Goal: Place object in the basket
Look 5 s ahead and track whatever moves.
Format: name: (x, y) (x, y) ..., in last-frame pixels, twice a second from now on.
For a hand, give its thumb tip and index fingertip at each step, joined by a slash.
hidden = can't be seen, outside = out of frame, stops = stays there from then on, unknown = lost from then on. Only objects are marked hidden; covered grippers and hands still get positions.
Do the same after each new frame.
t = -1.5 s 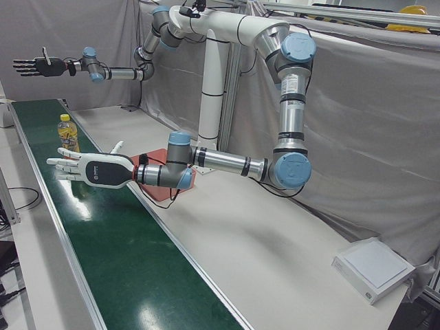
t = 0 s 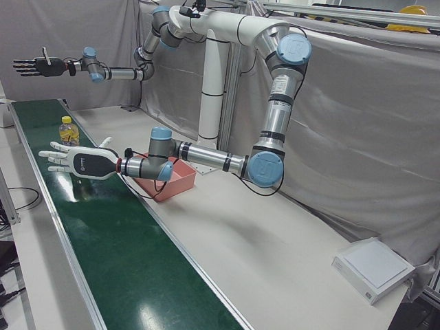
yellow-capped drink bottle: (70, 144) (71, 145) (72, 146) (72, 147) (73, 148) (74, 148) (82, 145) (102, 141) (122, 137) (139, 136) (150, 139)
right hand: (111, 138)/(51, 144) (108, 137)/(48, 143) (106, 136)/(47, 141) (104, 135)/(50, 139) (103, 134)/(52, 137) (98, 133)/(57, 136) (90, 133)/(71, 134) (109, 130)/(92, 130) (129, 126)/(112, 127) (146, 125)/(130, 125) (157, 129)/(142, 129)

